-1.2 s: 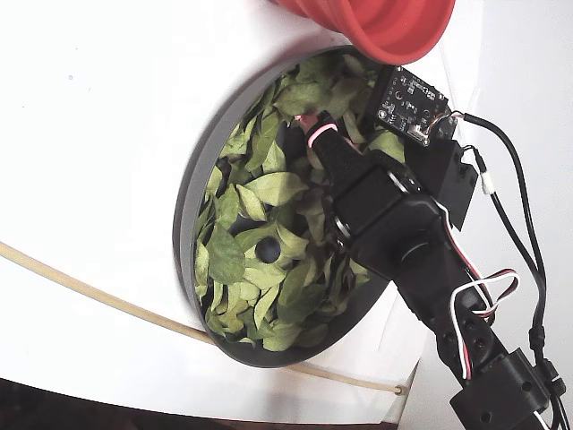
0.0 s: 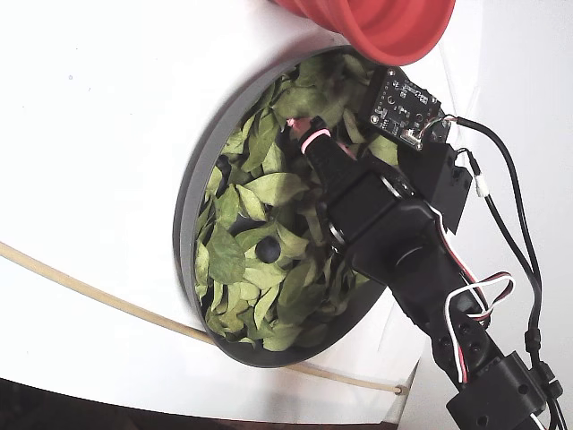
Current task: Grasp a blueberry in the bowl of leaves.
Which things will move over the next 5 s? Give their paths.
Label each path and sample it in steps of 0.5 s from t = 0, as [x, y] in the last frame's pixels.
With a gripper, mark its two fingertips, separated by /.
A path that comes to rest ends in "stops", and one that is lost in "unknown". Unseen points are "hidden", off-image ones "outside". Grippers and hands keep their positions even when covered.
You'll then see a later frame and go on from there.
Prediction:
broad pale green leaf: [276, 188] [276, 190] [276, 190] [276, 190] [276, 190] [276, 190] [276, 190] [276, 190] [275, 192] [268, 195] [257, 200]
gripper: [329, 141]/[317, 129] [329, 150]/[317, 139] [332, 170]/[319, 159] [327, 201]/[314, 191] [308, 245]/[295, 237] [296, 261]/[282, 253] [306, 256]/[292, 247] [283, 260]/[270, 252] [281, 255]/[268, 246] [277, 253]/[266, 246] [275, 256]/[267, 250]

